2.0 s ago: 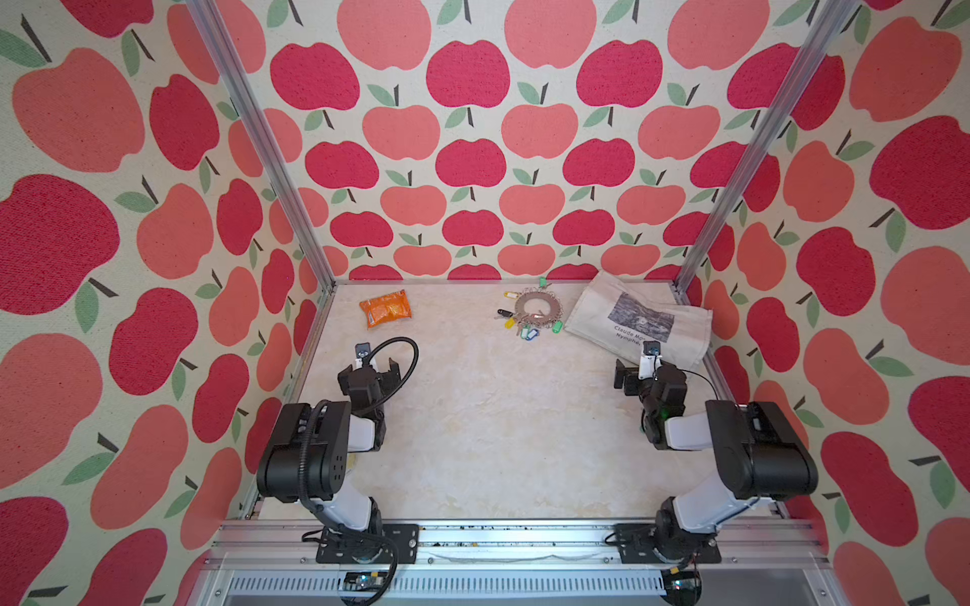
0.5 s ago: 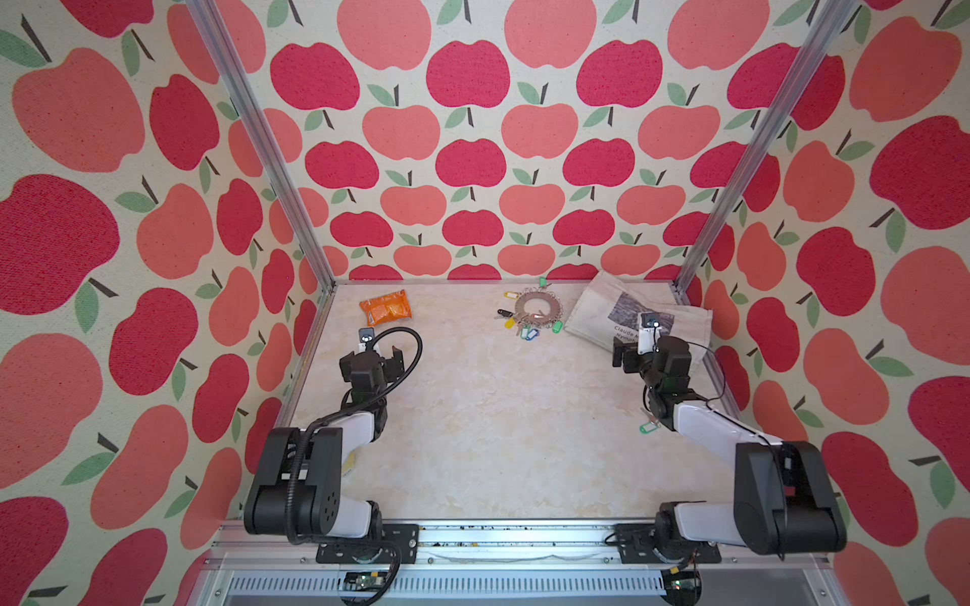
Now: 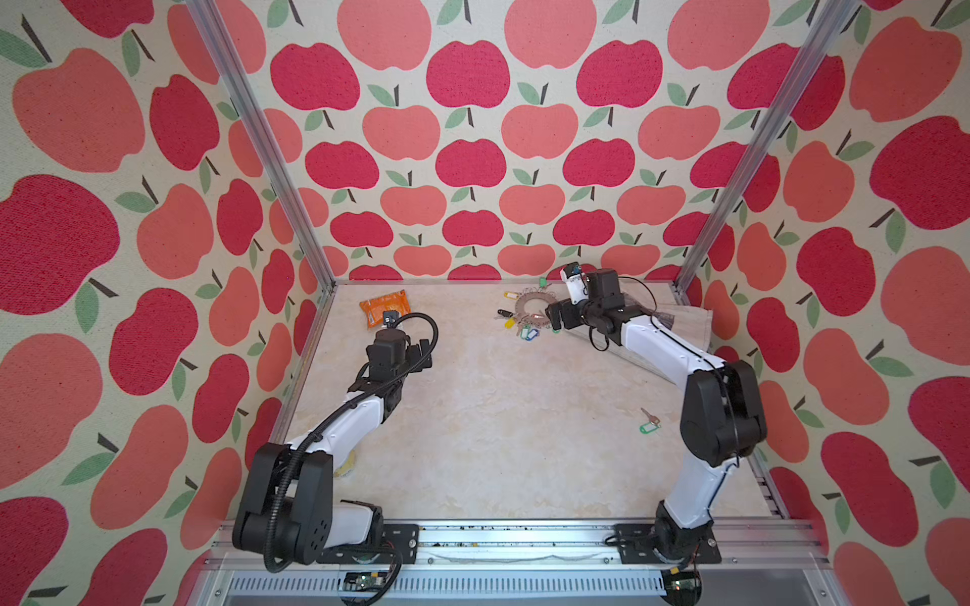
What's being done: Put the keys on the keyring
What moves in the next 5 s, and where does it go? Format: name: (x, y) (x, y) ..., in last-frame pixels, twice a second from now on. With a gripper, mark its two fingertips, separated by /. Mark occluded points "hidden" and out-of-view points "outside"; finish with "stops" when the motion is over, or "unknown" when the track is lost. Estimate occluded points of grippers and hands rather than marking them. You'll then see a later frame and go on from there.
large metal keyring with tagged keys: (535, 311) (535, 311) (535, 313) (538, 326) (521, 372) (509, 396) stops
left gripper: (406, 342)/(427, 342) (411, 346)/(431, 347) (412, 347)/(432, 349) (412, 350)/(432, 353) (418, 353)/(437, 357) (438, 362)/(453, 371) (468, 370)/(473, 384) (484, 375)/(484, 392) stops
right gripper: (547, 317)/(559, 303) (526, 314)/(538, 303) (519, 325)/(530, 314) (514, 342)/(526, 331) (493, 390)/(502, 375) (497, 409)/(500, 392) (523, 416)/(527, 401) (528, 419)/(531, 407) stops

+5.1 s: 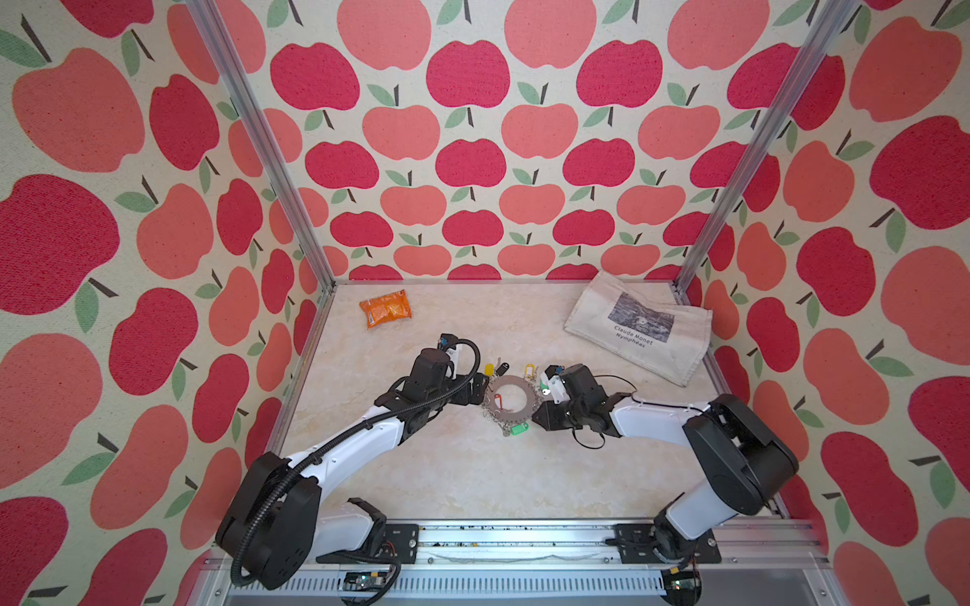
large metal keyring with tagged keys: (511, 398) (512, 398) (537, 412) (523, 411) (528, 417) (521, 414) (518, 406) (523, 409) stops
left gripper: (487, 377)/(485, 394) (487, 374)/(483, 391) (479, 353)/(497, 359) (483, 348)/(512, 368) (509, 358)/(526, 383) (522, 368)/(528, 386) (527, 370)/(530, 385) (533, 375)/(534, 385) (536, 376)/(537, 387) stops
right gripper: (532, 418)/(533, 414) (537, 417)/(538, 412) (541, 389)/(543, 385) (535, 392)/(536, 388) (537, 393)/(537, 389) (540, 390)/(540, 386) (540, 385)/(540, 381) (541, 382)/(541, 378) (542, 384)/(542, 380) (545, 388)/(545, 384) (547, 393)/(547, 388)

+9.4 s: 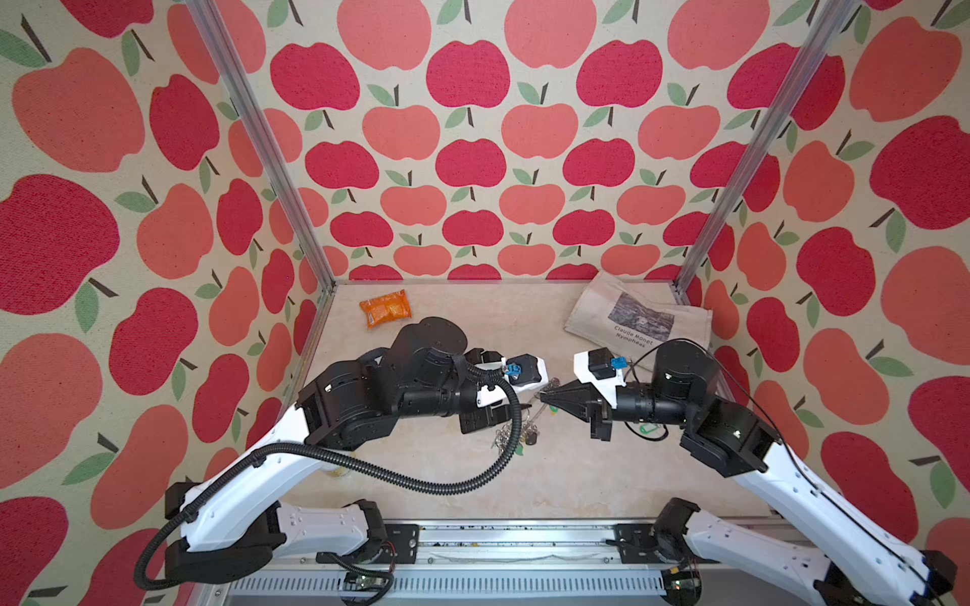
large metal keyring with tagged keys: (526, 415) (527, 407) (529, 398) (530, 397) (530, 394) (536, 383) (541, 381) (545, 382) (543, 391) (549, 419) (552, 422)
left gripper: (541, 388)/(541, 394) (542, 383)/(542, 389) (543, 377)/(543, 383) (543, 377)/(543, 383) (543, 374)/(543, 380) (548, 363)/(550, 369) (554, 360)/(555, 367) (555, 356)/(558, 367) (538, 351)/(553, 379) (547, 360)/(554, 385) (552, 368)/(555, 387)
right gripper: (538, 397)/(538, 392) (543, 390)/(543, 386) (547, 383)/(547, 379) (546, 383)/(546, 379) (546, 379)/(546, 374) (553, 366)/(554, 361) (559, 362)/(560, 357) (563, 360)/(565, 356) (560, 366)/(561, 361) (553, 380)/(553, 375) (553, 386)/(553, 382)

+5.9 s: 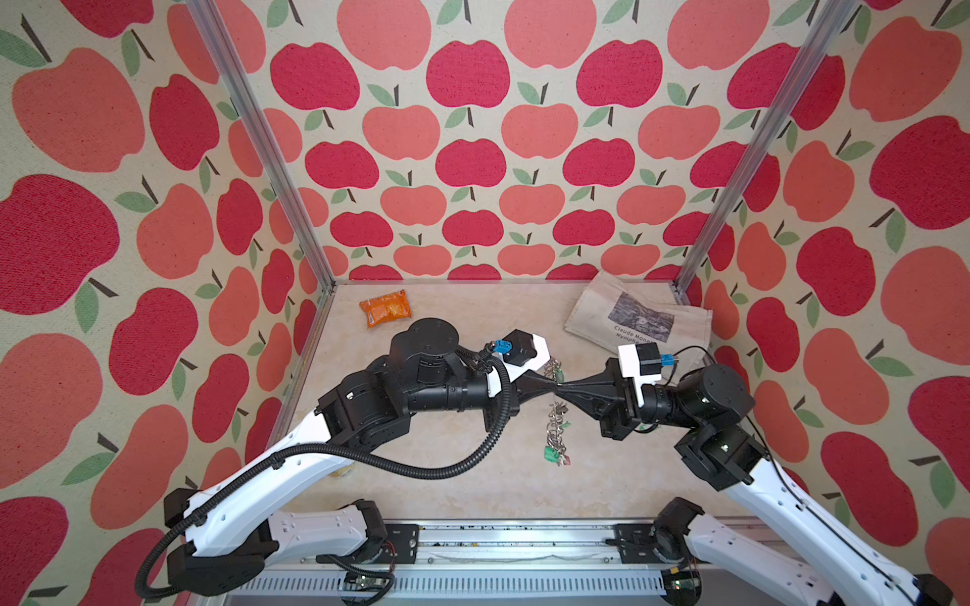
large metal keyring with tagged keys: (556, 412) (548, 420) (539, 426) (544, 423) (549, 419) (543, 426) (535, 438) (538, 436) (540, 432) (539, 435) (539, 442)
left gripper: (556, 382)/(556, 388) (554, 383)/(554, 388) (552, 384)/(552, 389) (554, 386)/(554, 390) (555, 386)/(555, 391) (550, 393)/(550, 398) (544, 404)/(544, 408) stops
right gripper: (555, 392)/(555, 388) (557, 396)/(557, 385) (559, 400)/(559, 382) (554, 399)/(554, 379) (555, 400)/(554, 380) (558, 404)/(556, 383) (556, 407)/(555, 388) (552, 412)/(552, 398) (549, 413)/(549, 405) (549, 415)/(549, 410) (550, 419)/(550, 414)

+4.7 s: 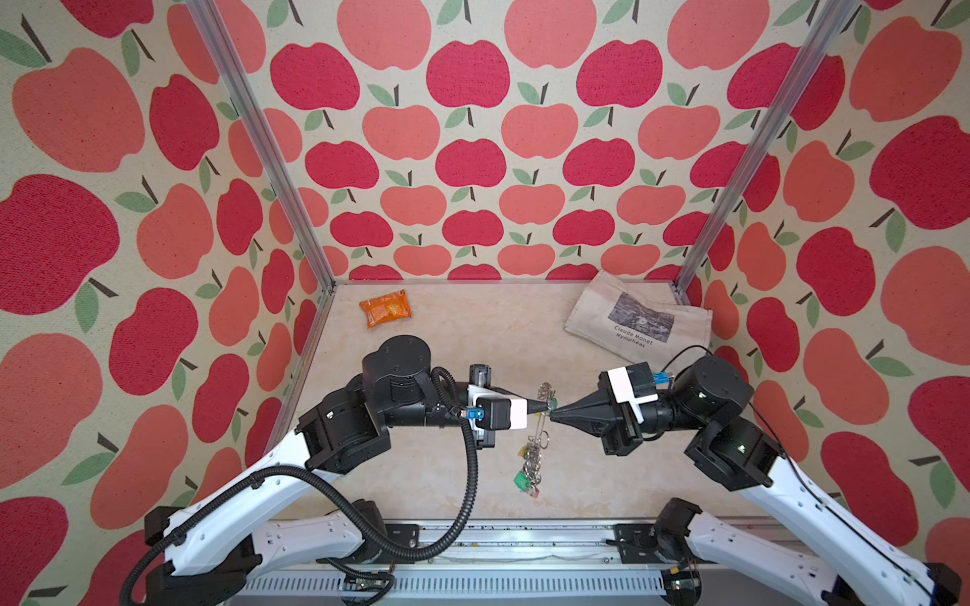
right gripper: (549, 417)/(549, 412) (551, 421)/(551, 416) (555, 421)/(555, 417) (560, 416)/(560, 412) (564, 408)/(564, 403) (565, 407)/(565, 402) (562, 413)/(562, 408) (559, 420)/(559, 415) (560, 431)/(559, 413) (569, 424)/(573, 394) (580, 403)/(597, 370)

